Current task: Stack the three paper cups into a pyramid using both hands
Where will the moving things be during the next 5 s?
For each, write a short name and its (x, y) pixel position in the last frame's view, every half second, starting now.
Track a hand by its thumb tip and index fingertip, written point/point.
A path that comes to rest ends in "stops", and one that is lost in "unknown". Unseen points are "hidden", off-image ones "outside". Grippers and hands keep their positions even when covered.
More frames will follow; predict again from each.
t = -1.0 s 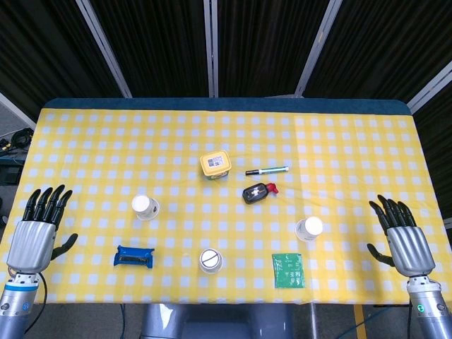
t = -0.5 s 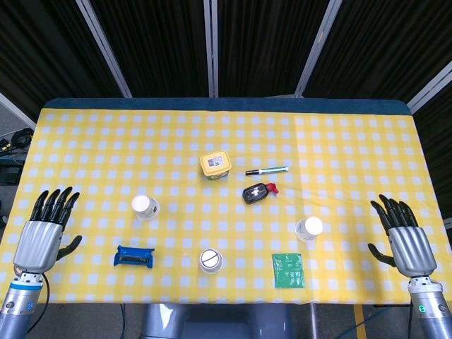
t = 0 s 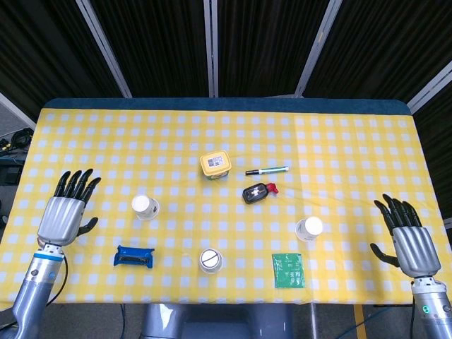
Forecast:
white paper cup: (145, 207) (145, 207) (145, 207) (148, 207) (157, 222) (181, 258) (189, 262) (189, 258) stops
left robot hand: (96, 219)/(100, 179) (117, 215)/(129, 177) (131, 215)/(143, 186) (136, 215)/(146, 190) (142, 230)/(156, 206) (168, 263)/(184, 244) (177, 267)/(194, 248) (175, 268)/(203, 235) (133, 251)/(151, 212) (97, 243)/(106, 201) (99, 245)/(109, 203)
right robot hand: (371, 245)/(375, 201) (371, 246)/(374, 202) (373, 246)/(376, 202) (374, 246)/(377, 201) (374, 246)/(377, 201) (373, 246)/(376, 202) (374, 246)/(378, 202) (374, 246)/(376, 203) (365, 251)/(364, 206) (340, 246)/(332, 208) (327, 243)/(319, 211)

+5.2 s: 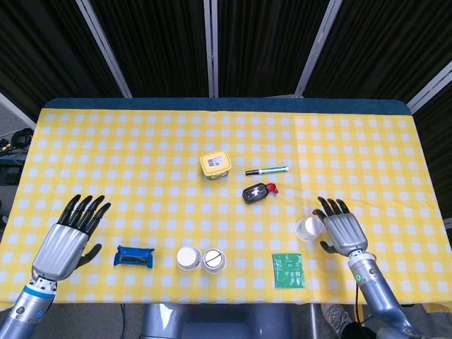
white paper cup: (309, 229) (307, 230) (290, 224) (255, 218) (215, 231) (203, 247) (205, 253) (206, 257) stops
left robot hand: (100, 246)/(110, 203) (101, 246)/(112, 205) (100, 245)/(111, 203) (98, 241)/(108, 198) (100, 238)/(109, 195) (100, 238)/(109, 194) (100, 239)/(110, 195) (101, 241)/(112, 197) (102, 241)/(112, 197) (99, 240)/(108, 196) (88, 239)/(95, 196)
right robot hand: (321, 242)/(314, 213) (317, 238)/(312, 214) (302, 232)/(296, 208) (268, 225)/(260, 202) (230, 236)/(218, 213) (219, 250)/(204, 228) (220, 256)/(205, 235) (221, 260)/(207, 239) (221, 259)/(206, 238) (228, 255)/(210, 230) (284, 239)/(271, 200)

